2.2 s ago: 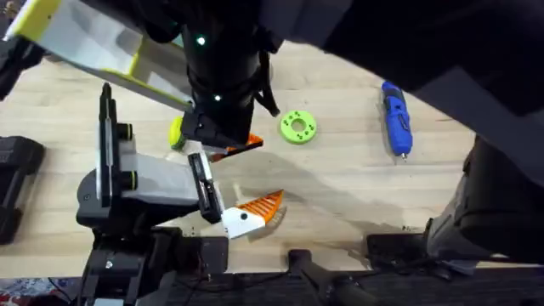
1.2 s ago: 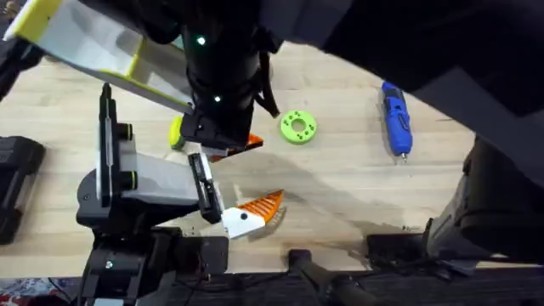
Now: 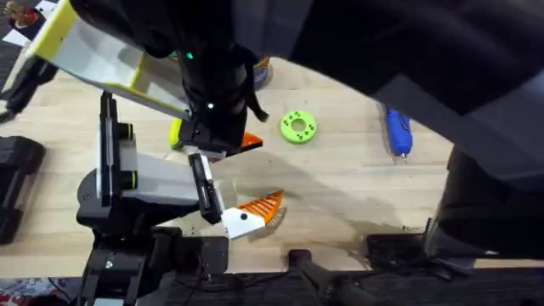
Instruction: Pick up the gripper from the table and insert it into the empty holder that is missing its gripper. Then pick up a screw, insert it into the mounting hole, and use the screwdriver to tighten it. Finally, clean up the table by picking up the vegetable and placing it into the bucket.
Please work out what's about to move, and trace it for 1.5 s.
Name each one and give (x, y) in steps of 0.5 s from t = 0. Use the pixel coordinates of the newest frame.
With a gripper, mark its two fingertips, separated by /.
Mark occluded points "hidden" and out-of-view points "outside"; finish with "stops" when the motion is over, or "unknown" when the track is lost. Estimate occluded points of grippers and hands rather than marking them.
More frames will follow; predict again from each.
right gripper: (210, 155)/(212, 150) (209, 156)/(212, 150) (209, 156)/(212, 150) (209, 172)/(215, 134)

